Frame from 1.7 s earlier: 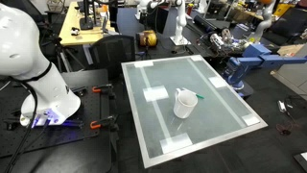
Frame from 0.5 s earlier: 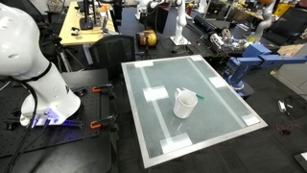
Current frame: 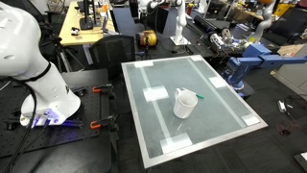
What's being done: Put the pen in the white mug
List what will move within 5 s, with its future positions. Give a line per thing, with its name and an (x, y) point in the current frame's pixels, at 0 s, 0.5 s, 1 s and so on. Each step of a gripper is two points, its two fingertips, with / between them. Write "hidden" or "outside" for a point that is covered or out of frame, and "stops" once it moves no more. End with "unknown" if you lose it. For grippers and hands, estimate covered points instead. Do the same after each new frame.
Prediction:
gripper: (138, 22)/(136, 10) (160, 24)/(160, 12) (173, 33)/(177, 21) (175, 42)/(182, 30) (175, 45)/(181, 33) (176, 48)/(183, 36) (181, 56)/(189, 45) (184, 68)/(194, 57) (185, 75)/(194, 65) (187, 81)/(195, 72) (189, 85)/(198, 76)

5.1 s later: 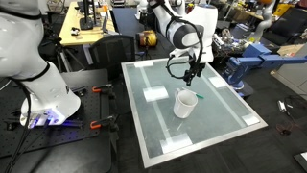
pen with green cap: (193, 93) (193, 93) (193, 93) (193, 93) (193, 93) (193, 91) (193, 84) (192, 77) (192, 64) (193, 59) (193, 54)
gripper: (189, 85)/(198, 76) (189, 87)/(197, 78) (188, 90)/(196, 82) (189, 94)/(196, 86) (189, 96)/(197, 88) (191, 96)/(196, 91) (193, 94)/(195, 93) (193, 84)/(194, 83) (192, 64)/(193, 63) (189, 53)/(190, 52) (188, 53)/(189, 52)

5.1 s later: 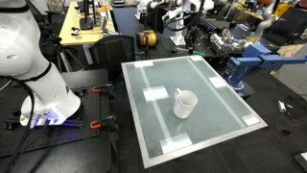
pen with green cap: (193, 52) (205, 51) (211, 50) (210, 51) (206, 54) (202, 62) (199, 72) (196, 81) (195, 87) (194, 91) (190, 96)
gripper: (192, 53)/(193, 52) (206, 52)/(207, 51) (211, 50)/(213, 49) (208, 52)/(211, 51) (204, 56)/(207, 55) (200, 63)/(203, 63) (197, 73)/(200, 73) (194, 82)/(197, 82) (192, 88)/(195, 88) (192, 92)/(195, 92) (193, 94)/(196, 94)

